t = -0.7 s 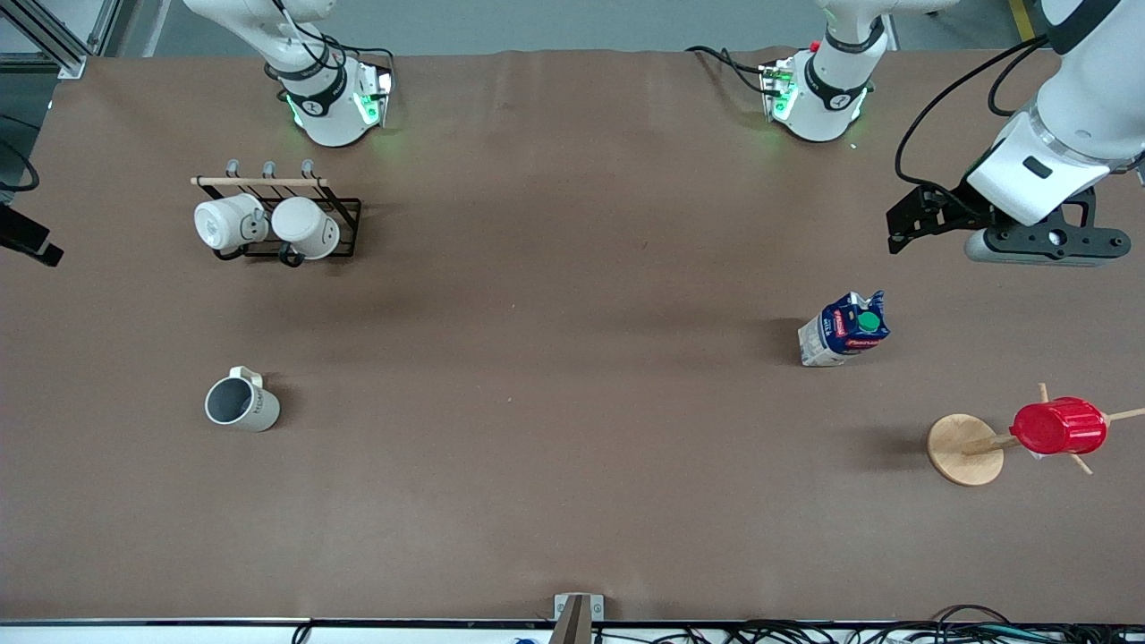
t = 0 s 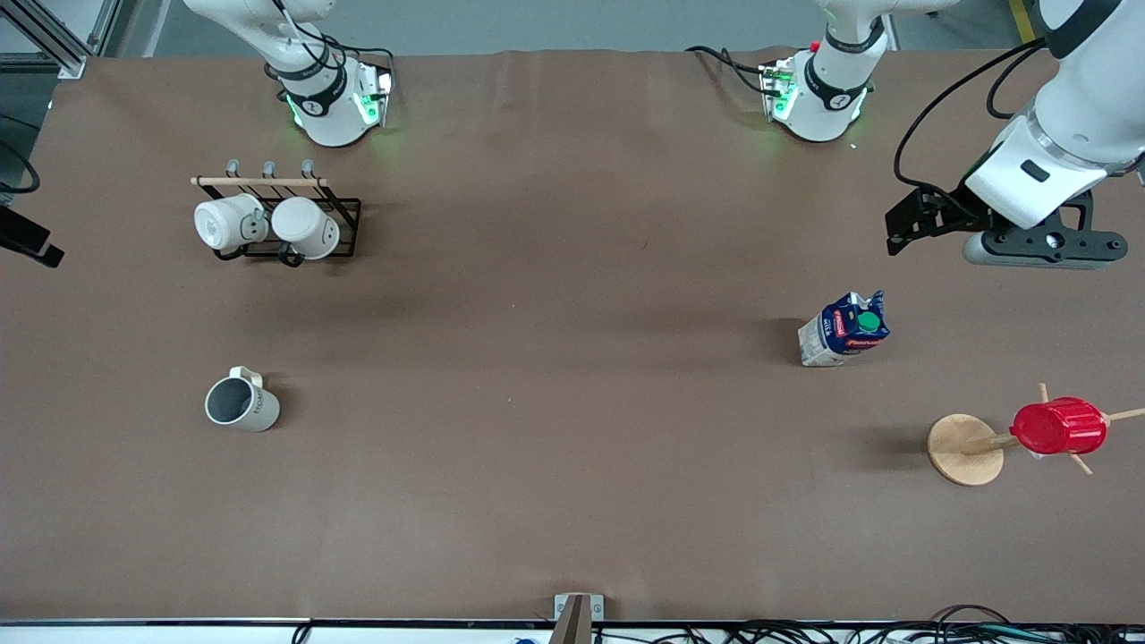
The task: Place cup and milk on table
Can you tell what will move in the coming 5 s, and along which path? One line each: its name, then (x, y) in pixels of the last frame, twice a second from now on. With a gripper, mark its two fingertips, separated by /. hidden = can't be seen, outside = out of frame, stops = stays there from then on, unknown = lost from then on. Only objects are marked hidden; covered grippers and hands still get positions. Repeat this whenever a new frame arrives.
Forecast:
grey mug: (241, 401) (241, 401) (241, 401) (241, 401) (246, 401) (252, 401) (373, 378) (495, 355) (558, 343) (573, 338) (578, 337)
blue and white milk carton: (843, 331) (843, 331) (843, 331) (843, 331) (843, 331) (843, 331) (843, 331) (843, 331) (805, 340) (738, 356) (671, 344)
robot's left gripper: (893, 250)/(965, 254) (897, 256)/(968, 259) (887, 295)/(951, 296) (865, 324)/(921, 324) (848, 329)/(900, 328) (842, 324)/(892, 324) (838, 323)/(887, 323) (844, 324)/(876, 324) (850, 334)/(874, 334) (774, 348)/(799, 349) (658, 329)/(682, 330)
robot's right gripper: outside/(57, 260) (38, 324)/(102, 330) (125, 390)/(180, 386) (173, 409)/(222, 405) (211, 410)/(228, 408) (223, 409)/(225, 408) (323, 386)/(325, 386) (473, 355)/(475, 355) (547, 341)/(549, 341) (555, 334)/(557, 334) (556, 336)/(562, 336)

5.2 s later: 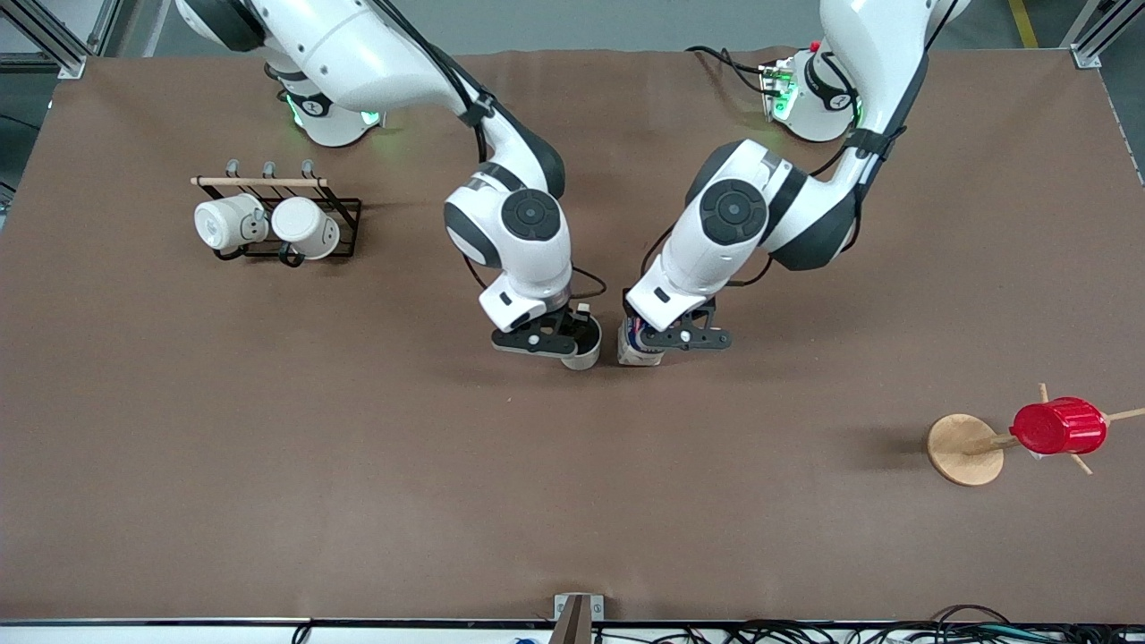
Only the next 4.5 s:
robot's left gripper: (644, 319)/(667, 320) (637, 319)/(661, 320) (637, 322)/(661, 325) (628, 326)/(681, 329) (720, 330)/(781, 330) (791, 309)/(857, 311) (825, 288)/(895, 289) (863, 271)/(936, 274) (912, 265)/(985, 270) (910, 250)/(983, 255)
robot's right gripper: (539, 338)/(560, 341) (411, 317)/(470, 333) (177, 322)/(244, 347) (6, 267)/(74, 288) outside/(39, 258) outside/(48, 259) outside/(56, 259) stops

